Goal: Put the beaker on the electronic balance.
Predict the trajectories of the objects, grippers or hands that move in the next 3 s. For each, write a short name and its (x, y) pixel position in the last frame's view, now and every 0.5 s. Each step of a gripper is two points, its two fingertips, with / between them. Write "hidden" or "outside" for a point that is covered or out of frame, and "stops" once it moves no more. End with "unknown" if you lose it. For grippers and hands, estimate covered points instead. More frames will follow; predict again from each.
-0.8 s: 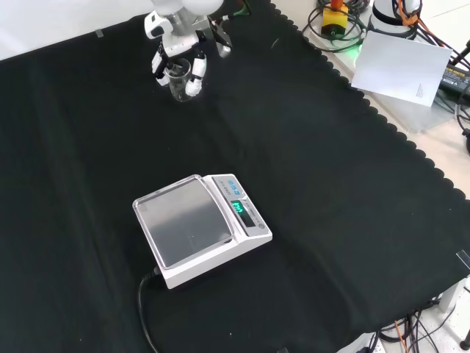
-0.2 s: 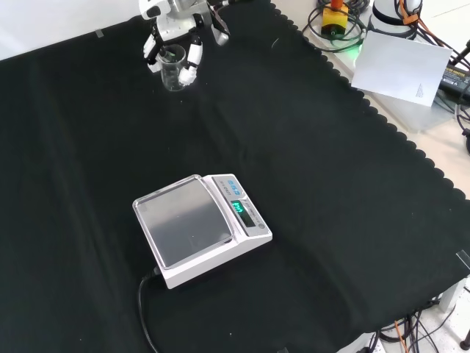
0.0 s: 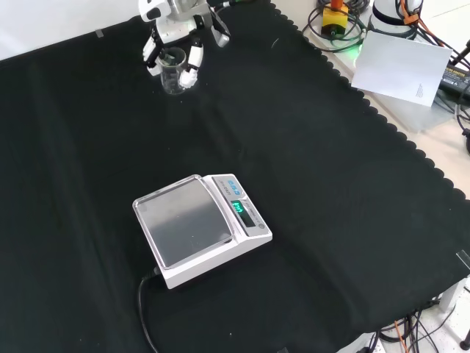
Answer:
clear glass beaker: (173, 71) (175, 98) (178, 125) (178, 152) (176, 181) (177, 191) (177, 195)
robot gripper: (156, 72)/(186, 84) (157, 101)/(191, 111) (158, 131)/(197, 137) (157, 161)/(199, 164) (155, 190)/(196, 191) (143, 202)/(198, 198) (137, 207)/(199, 201)

